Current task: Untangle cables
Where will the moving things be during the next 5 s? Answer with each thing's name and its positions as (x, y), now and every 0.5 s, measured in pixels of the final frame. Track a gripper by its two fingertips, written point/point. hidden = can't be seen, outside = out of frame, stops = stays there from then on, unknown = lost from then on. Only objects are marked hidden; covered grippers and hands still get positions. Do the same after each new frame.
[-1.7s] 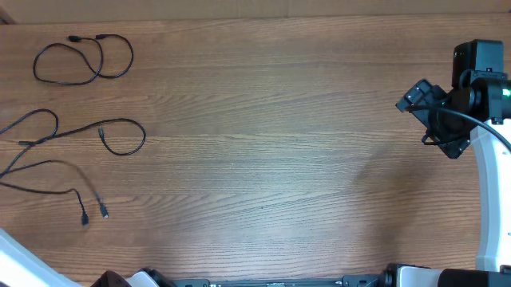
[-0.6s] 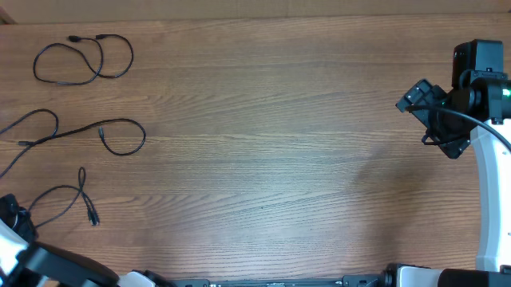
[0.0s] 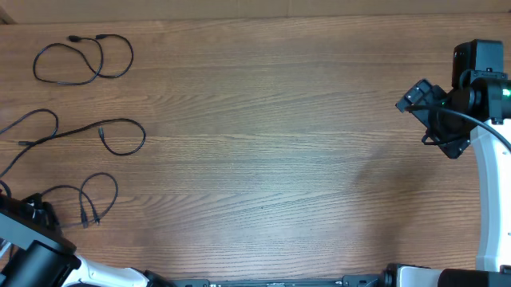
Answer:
black USB cable: (70, 201) (70, 201) (65, 199) (69, 202) (68, 210) (67, 213) (66, 215) (65, 214) (63, 213) (62, 212) (65, 205)
robot's left gripper: (60, 234)/(58, 226) (60, 235)/(58, 196) (27, 222)/(31, 180) (57, 237)/(63, 197) (56, 257)/(65, 218) (51, 260)/(59, 221) (41, 280)/(39, 243) (64, 280)/(57, 246) (56, 263)/(53, 251) (44, 258)/(43, 248) (38, 247)/(38, 223)

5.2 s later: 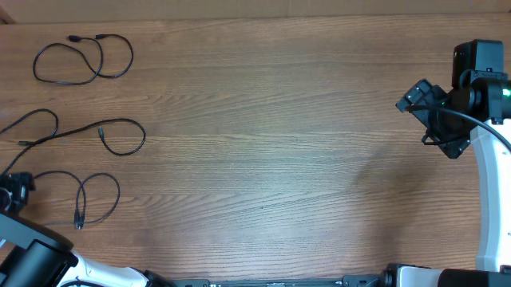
robot's left gripper: (29, 233)/(33, 193) (11, 237)/(23, 196) (55, 152)/(60, 117) (153, 131)/(182, 115) (187, 141)/(227, 140) (133, 143)/(186, 136) (117, 176)/(172, 167) stops
robot's right gripper: (403, 108)/(437, 140) (403, 108)/(437, 140) (403, 108)/(438, 139) (403, 108)/(437, 140) (403, 108)/(438, 140) (394, 100)/(426, 132) (391, 111)/(427, 141) (415, 167)/(458, 191) (415, 190)/(461, 215) (422, 183)/(469, 209) (392, 157)/(441, 161)

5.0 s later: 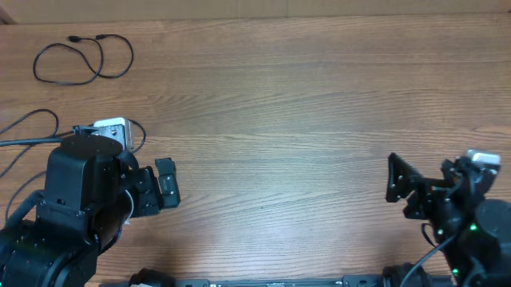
robot's right gripper: (392, 157)/(441, 161) (375, 159)/(420, 156) (371, 156)/(414, 152) (366, 158)/(408, 152) (359, 163)/(400, 157) (360, 163)/(402, 157) stops

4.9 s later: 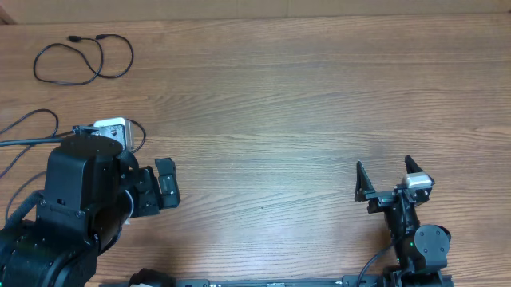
robot's left gripper: (118, 175)/(173, 167) (120, 184)/(174, 174) (135, 170)/(182, 164) (139, 182)/(180, 174) (130, 186)/(175, 184) (139, 172)/(183, 176) (153, 165)/(195, 174) (150, 160)/(192, 167) (136, 169)/(178, 167) stops

